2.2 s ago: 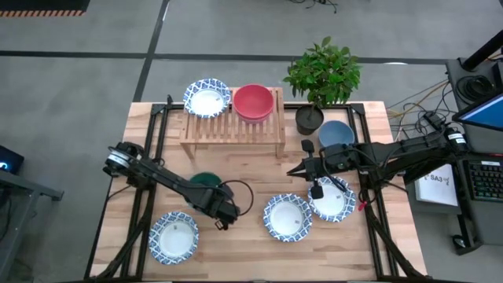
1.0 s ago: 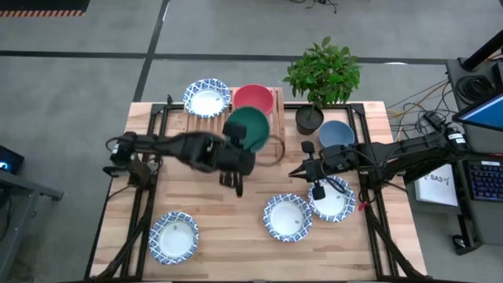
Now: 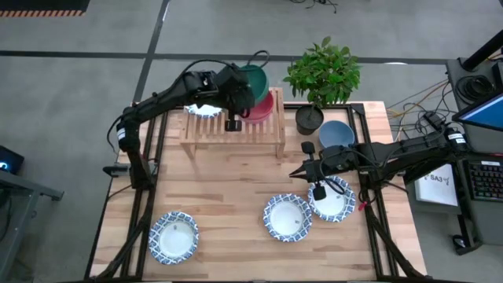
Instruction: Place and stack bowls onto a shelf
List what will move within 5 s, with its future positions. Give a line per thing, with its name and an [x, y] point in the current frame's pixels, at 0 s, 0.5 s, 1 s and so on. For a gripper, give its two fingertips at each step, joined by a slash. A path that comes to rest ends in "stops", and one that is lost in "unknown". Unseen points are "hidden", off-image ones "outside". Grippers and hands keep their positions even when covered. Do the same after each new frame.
green bowl: [248, 85] [254, 99] stops
robot's left gripper: [248, 106]/[248, 106] [249, 102]/[249, 109] [252, 107]/[251, 115] [265, 101]/[266, 104] [268, 107]/[268, 107] [265, 112]/[265, 112] [261, 149]/[261, 149] [241, 169]/[241, 169] [224, 167]/[224, 167] [222, 170]/[222, 170] [221, 171]/[221, 171]
robot's right gripper: [289, 176]/[289, 176] [289, 176]/[289, 176] [289, 176]/[289, 176] [288, 175]/[288, 175] [288, 175]/[288, 175] [288, 175]/[288, 175] [288, 175]/[288, 175] [287, 174]/[287, 174] [288, 180]/[288, 180] [306, 191]/[306, 191] [323, 214]/[323, 214]

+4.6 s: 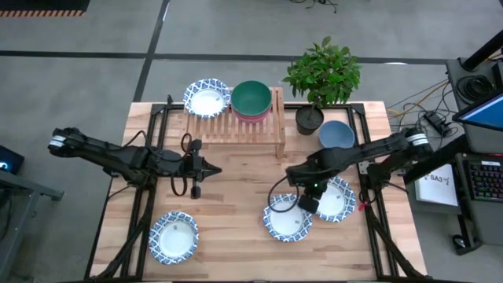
blue and white patterned paper bowl: [332, 199] [332, 199] [332, 199] [332, 199] [332, 199] [330, 198] [314, 185] [274, 167] [226, 139] [203, 98] [198, 94]
robot's left gripper: [222, 170]/[222, 170] [221, 171]/[221, 171] [222, 171]/[222, 171] [222, 172]/[222, 172] [222, 172]/[222, 172] [222, 172]/[222, 172] [217, 170]/[217, 170] [206, 167]/[206, 167] [200, 164]/[200, 164] [193, 173]/[193, 173] [193, 173]/[193, 173]
robot's right gripper: [311, 196]/[311, 196] [327, 215]/[327, 215] [324, 223]/[328, 216] [320, 221]/[324, 214] [321, 219]/[322, 217] [320, 219]/[320, 219] [318, 208]/[318, 208] [283, 194]/[283, 194] [245, 161]/[245, 161] [218, 113]/[218, 113] [215, 112]/[215, 112]

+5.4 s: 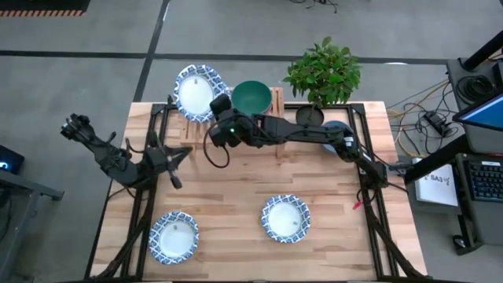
blue and white patterned paper bowl: [199, 94] [226, 99] [251, 149] [272, 189] [270, 191] [268, 195] [263, 193] [246, 163] [229, 130] [219, 114] [209, 98]
robot's left gripper: [192, 148]/[192, 148] [208, 163]/[208, 163] [226, 214]/[226, 216] [244, 194]/[242, 204] [256, 183]/[254, 196] [256, 189]/[256, 190] [252, 186]/[252, 186] [228, 149]/[228, 149] [202, 109]/[202, 109] [194, 89]/[194, 89] [201, 88]/[201, 88]
robot's right gripper: [216, 112]/[216, 112] [237, 126]/[237, 126] [297, 192]/[297, 192] [290, 207]/[290, 207] [287, 210]/[287, 209] [286, 210]/[286, 209] [290, 209]/[287, 204] [304, 188]/[302, 182] [303, 191]/[300, 185] stops

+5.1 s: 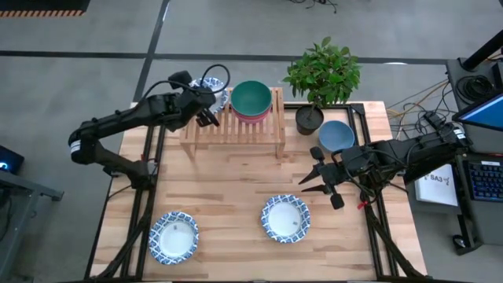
robot's left gripper: [202, 89]/[202, 89] [208, 99]/[211, 104] [202, 103]/[206, 112] [207, 108]/[209, 117] [205, 106]/[208, 115] [207, 110]/[208, 113] [207, 111]/[207, 111] [206, 116]/[206, 116] [217, 124]/[217, 124] [222, 151]/[222, 151] [221, 166]/[221, 166]
robot's right gripper: [301, 191]/[299, 186] [301, 191]/[299, 186] [301, 191]/[299, 186] [301, 191]/[299, 186] [300, 192]/[298, 187] [300, 192]/[298, 187] [300, 192]/[298, 187] [300, 192]/[298, 187] [299, 192]/[297, 187] [295, 182]/[294, 177] [285, 186]/[285, 181]

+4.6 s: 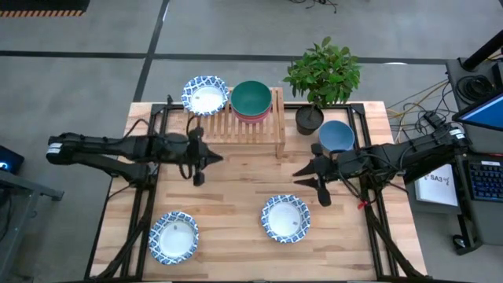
blue bowl: [336, 137] [336, 137] [336, 137] [336, 137] [336, 137] [336, 137] [332, 145] [305, 159] [272, 140] [254, 107] [251, 95]
robot's left gripper: [223, 157]/[223, 157] [220, 166]/[220, 166] stops
robot's right gripper: [294, 181]/[293, 176] [284, 187]/[284, 182] [288, 179]/[289, 175] [317, 154]/[320, 151] [320, 146]/[324, 143] [321, 146]/[323, 144] [322, 153]/[322, 153] [302, 173]/[302, 173] [267, 180]/[267, 180] [251, 129]/[251, 129] [252, 114]/[252, 114]

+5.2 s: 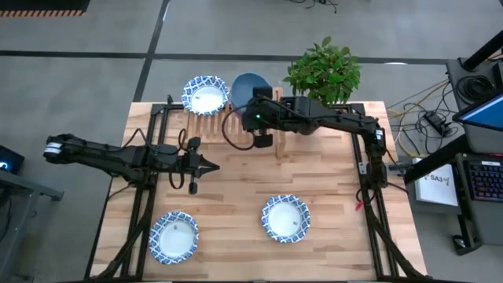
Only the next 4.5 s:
robot's left gripper: [220, 167]/[220, 167] [220, 167]/[220, 167] [220, 167]/[220, 167] [220, 167]/[220, 167] [220, 167]/[220, 167] [220, 167]/[220, 167] [220, 167]/[220, 167] [221, 165]/[221, 165] [221, 164]/[221, 165] [226, 177]/[226, 177]
robot's right gripper: [250, 116]/[250, 115] [251, 116]/[252, 110] [255, 112]/[256, 106] [243, 115]/[244, 111] [230, 104]/[230, 104] [236, 105]/[236, 105] [244, 124]/[244, 124] [270, 165]/[270, 165] [290, 186]/[290, 186] [292, 193]/[292, 188]

